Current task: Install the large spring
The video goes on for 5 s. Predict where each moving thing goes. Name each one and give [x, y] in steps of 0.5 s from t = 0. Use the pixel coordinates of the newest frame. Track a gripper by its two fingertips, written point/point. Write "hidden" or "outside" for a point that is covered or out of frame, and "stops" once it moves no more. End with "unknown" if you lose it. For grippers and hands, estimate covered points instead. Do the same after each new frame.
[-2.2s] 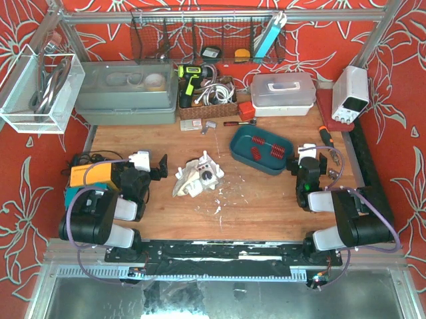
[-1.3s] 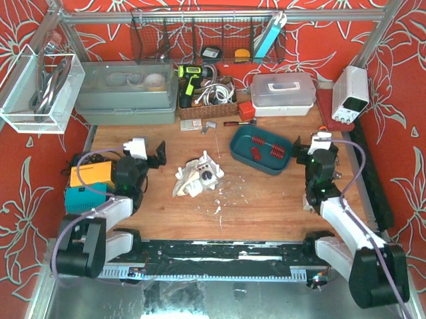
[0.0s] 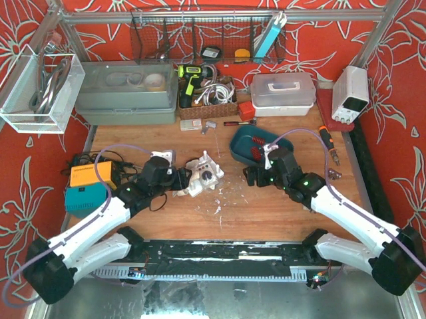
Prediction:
beige work glove: [186, 179] hidden hidden hidden hidden [177, 137] [169, 142] [163, 145] [160, 146] stops
robot's left gripper: [176, 173]/[191, 172] [188, 172]/[201, 174] [190, 171]/[202, 173] [191, 174]/[198, 175] [192, 155]/[193, 155] [158, 124]/[159, 124] [145, 128]/[157, 125] [150, 136]/[172, 130] [175, 159]/[193, 153] [196, 174]/[212, 168] [197, 180]/[213, 173]

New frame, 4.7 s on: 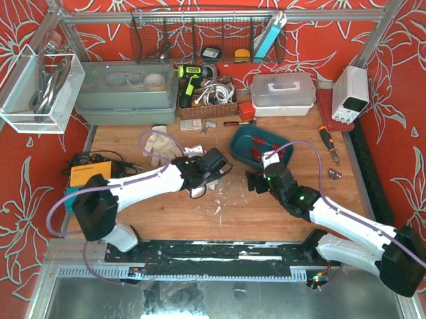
grey device with black dial: [206, 175] [206, 175] [206, 175] [207, 172] hidden hidden [178, 140] hidden [176, 140] stops
robot's left gripper: [199, 175]/[215, 169] [198, 180]/[215, 173] [200, 181]/[216, 176] [200, 178]/[214, 173] [186, 149]/[200, 142] [163, 142]/[174, 132] [168, 145]/[181, 136] [169, 142]/[189, 130] [199, 159]/[220, 163] [196, 161]/[215, 172] [197, 161]/[215, 172]
robot's right gripper: [246, 172]/[270, 166] [240, 175]/[262, 166] [244, 171]/[266, 163] [244, 171]/[267, 164] [244, 171]/[266, 164] [243, 173]/[265, 165] [241, 172]/[264, 166] [249, 171]/[273, 166] [266, 152]/[288, 148] [260, 145]/[268, 141] [255, 144]/[263, 139]

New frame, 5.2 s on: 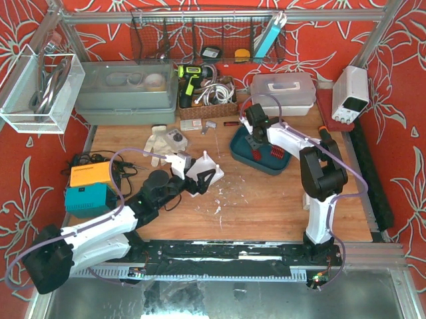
red spring: hidden hidden hidden hidden hidden hidden hidden [223, 177] [218, 178] [215, 178] [211, 177]
red spring: [256, 154] [256, 154] [254, 155] [250, 155] [248, 155] [246, 155] hidden [246, 155] stops
robot's left gripper: [195, 160]/[214, 171] [194, 159]/[214, 169] [194, 158]/[213, 169] [193, 158]/[212, 168] [191, 157]/[211, 167] [186, 155]/[207, 163] [187, 161]/[207, 165] [202, 167]/[215, 170] [211, 173]/[223, 176] [218, 178]/[224, 179] [212, 176]/[217, 177]
robot's right gripper: [254, 142]/[263, 137] [255, 143]/[263, 137] [254, 147]/[262, 140] [254, 147]/[262, 142] [256, 148]/[262, 144] [252, 141]/[259, 136] [237, 167]/[243, 161] [222, 181]/[227, 174] [218, 184]/[223, 177] [219, 184]/[223, 177] [216, 186]/[227, 172]

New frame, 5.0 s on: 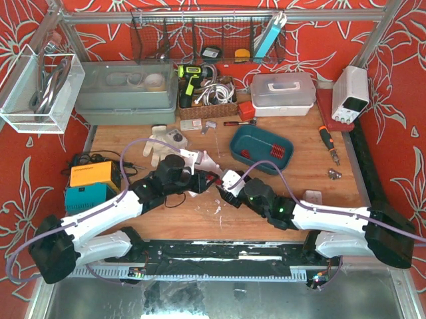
red spring: [211, 177] [188, 166] hidden hidden hidden hidden hidden hidden hidden [180, 173] [180, 173]
robot's left gripper: [211, 175]/[217, 177] [182, 162]/[189, 161] [172, 162]/[180, 161] [173, 164]/[181, 164] [175, 166]/[183, 166] [173, 164]/[189, 164] [182, 155]/[203, 158] [196, 169]/[214, 178] [193, 165]/[211, 175] [190, 162]/[209, 173] [189, 162]/[209, 172]
robot's right gripper: [217, 186]/[228, 171] [228, 172]/[251, 157] [230, 173]/[253, 159] [229, 174]/[252, 159] [229, 175]/[251, 160] [229, 175]/[252, 160] [253, 149]/[279, 141] [272, 143]/[286, 137] [274, 150]/[283, 145] [273, 156]/[281, 151] [273, 157]/[281, 152]

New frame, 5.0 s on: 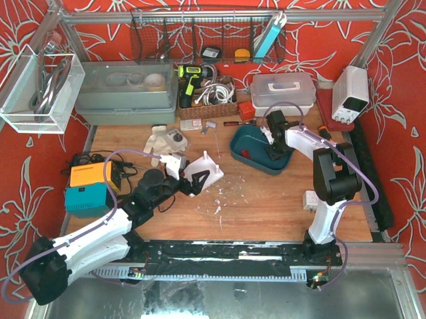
red spring: hidden hidden [275, 157] hidden [245, 151] [229, 172] [220, 177] [217, 178] [213, 179] [208, 172] hidden
robot's left gripper: [189, 162]/[209, 172] [188, 162]/[208, 171] [188, 162]/[208, 172] [187, 161]/[207, 171] [183, 161]/[203, 169] [192, 163]/[206, 167] [208, 174]/[219, 179] [214, 179]/[223, 182] [218, 180]/[221, 182] [208, 168]/[213, 169] [199, 154]/[206, 155]
robot's right gripper: [273, 157]/[281, 152] [272, 158]/[280, 154] [271, 158]/[277, 155] [264, 145]/[271, 141] [240, 153]/[246, 148] [225, 178]/[229, 171] [217, 182]/[221, 174] [216, 184]/[220, 176] [215, 186]/[219, 178] [215, 184]/[229, 165] [232, 169]/[255, 153]

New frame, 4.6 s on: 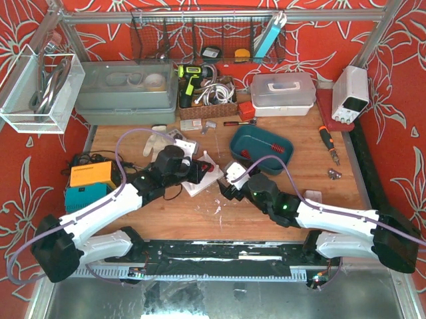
red spring: [206, 167] hidden hidden hidden hidden hidden [205, 156] stops
robot's left gripper: [204, 164]/[210, 165] [201, 151]/[208, 153] [202, 145]/[209, 146] [201, 148]/[208, 150] [200, 148]/[210, 150] [193, 145]/[212, 148] [192, 155]/[212, 163] [195, 157]/[214, 169] [193, 156]/[212, 169] stops
robot's right gripper: [218, 180]/[236, 160] [237, 166]/[261, 152] [244, 164]/[269, 152] [244, 165]/[269, 153] [245, 164]/[270, 153] [251, 159]/[277, 151] [256, 143]/[279, 136] [269, 151]/[280, 145] stops

